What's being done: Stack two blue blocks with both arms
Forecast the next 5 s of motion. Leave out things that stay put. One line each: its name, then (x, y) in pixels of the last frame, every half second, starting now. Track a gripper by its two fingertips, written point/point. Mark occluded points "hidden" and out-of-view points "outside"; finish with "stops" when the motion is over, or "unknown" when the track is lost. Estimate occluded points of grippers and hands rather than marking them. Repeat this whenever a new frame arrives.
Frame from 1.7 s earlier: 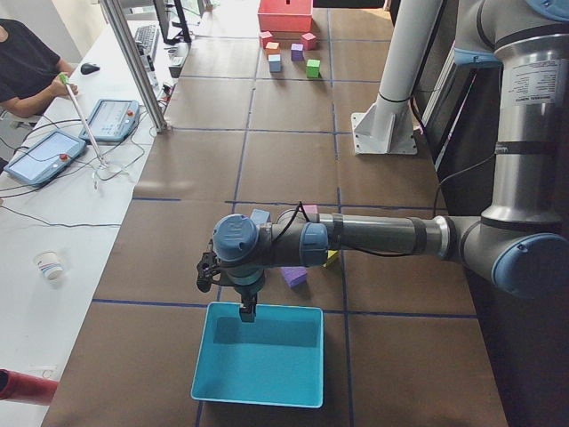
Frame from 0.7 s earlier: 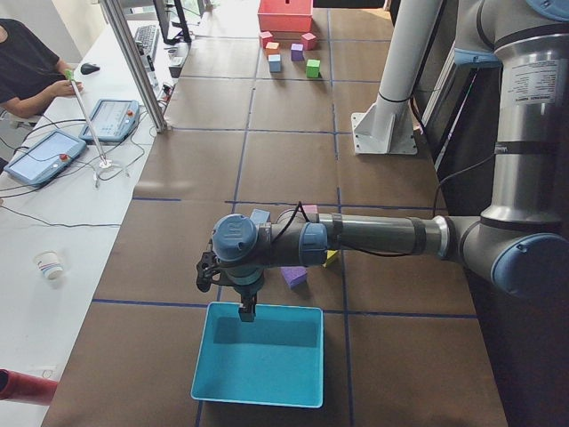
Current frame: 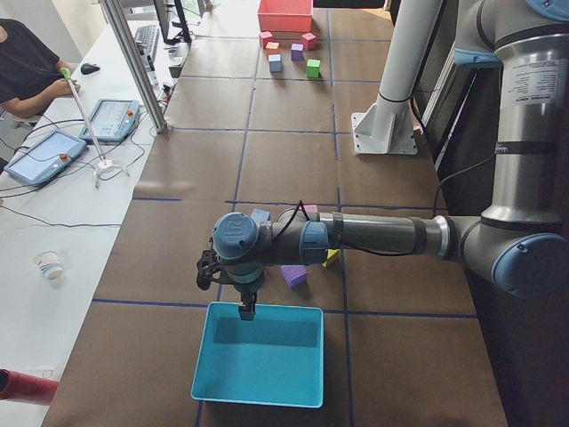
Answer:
light blue block: (275, 63) (275, 63) (275, 63) (275, 63) (275, 63) (275, 63) (275, 63) (272, 59) (267, 69) (262, 85) (265, 110)
robot's right gripper: outside (270, 4)/outside (271, 26)/(272, 19) (274, 45)/(274, 36) (275, 57)/(274, 48) (277, 65)/(275, 55) (277, 67)/(276, 57) (275, 64)/(274, 58) (266, 63)/(265, 57) (265, 90)/(265, 83) (268, 122)/(269, 114)

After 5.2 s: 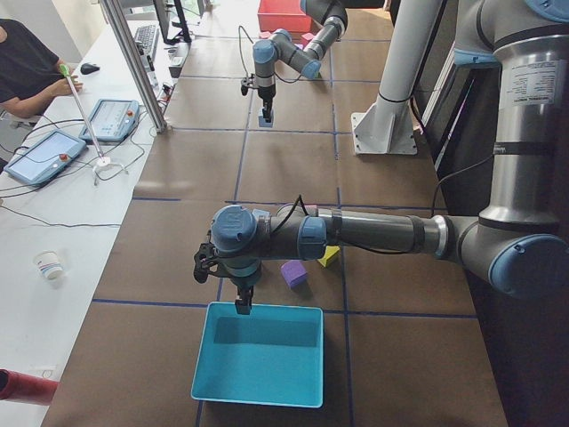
light blue block: (260, 222) (260, 222) (260, 222) (260, 222) (260, 222) (260, 222) (260, 222) (260, 222) (260, 222) (260, 214) (260, 189)
robot's left gripper: (249, 307)/(254, 274) (249, 307)/(254, 274) (248, 306)/(253, 273) (244, 294)/(249, 262) (244, 250)/(251, 222) (241, 203)/(254, 182) (242, 215)/(254, 196) (248, 225)/(259, 207) (254, 232)/(264, 213) (257, 230)/(264, 217) (261, 215)/(266, 203)
robot's right gripper: (270, 125)/(271, 117) (272, 129)/(274, 121) (271, 132)/(274, 118) (263, 117)/(267, 105) (259, 78)/(264, 66) (259, 35)/(260, 25) (263, 13)/(261, 3) (265, 4)/outside (266, 2)/outside stops

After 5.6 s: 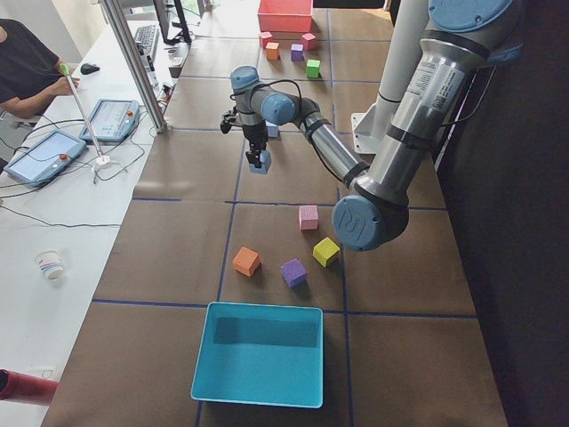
light blue block: (260, 162) (261, 145) (263, 129) (264, 112) (267, 110) (269, 110) (269, 112) stops
robot's left gripper: (259, 169)/(264, 158) (255, 145)/(258, 134) (259, 125)/(262, 115) (265, 115)/(267, 106) (270, 112)/(271, 103) (270, 115)/(271, 106) (269, 117)/(270, 108) (271, 118)/(272, 109) (271, 118)/(272, 109) (269, 119)/(270, 105) (268, 111)/(270, 97)

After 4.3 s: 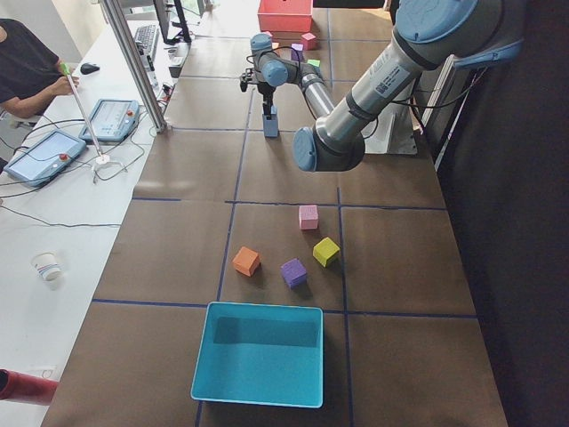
robot's left gripper: (269, 119)/(271, 108) (268, 116)/(270, 102) (272, 104)/(274, 89) (266, 124)/(271, 108) (243, 166)/(254, 150) (230, 232)/(243, 209) (245, 297)/(254, 268) (253, 316)/(260, 284) (255, 324)/(260, 291) (259, 327)/(262, 294) (260, 326)/(263, 293)

